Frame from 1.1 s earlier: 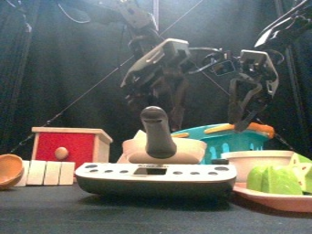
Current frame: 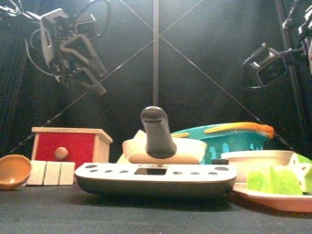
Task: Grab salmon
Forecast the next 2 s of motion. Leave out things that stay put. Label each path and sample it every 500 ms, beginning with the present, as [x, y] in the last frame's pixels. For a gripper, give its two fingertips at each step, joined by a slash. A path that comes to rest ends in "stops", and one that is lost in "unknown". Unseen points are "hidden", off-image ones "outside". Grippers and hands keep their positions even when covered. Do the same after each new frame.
left gripper: [105, 74]/[104, 93] [94, 82]/[96, 99] [89, 85]/[92, 102] [85, 85]/[89, 103] [81, 86]/[86, 104]

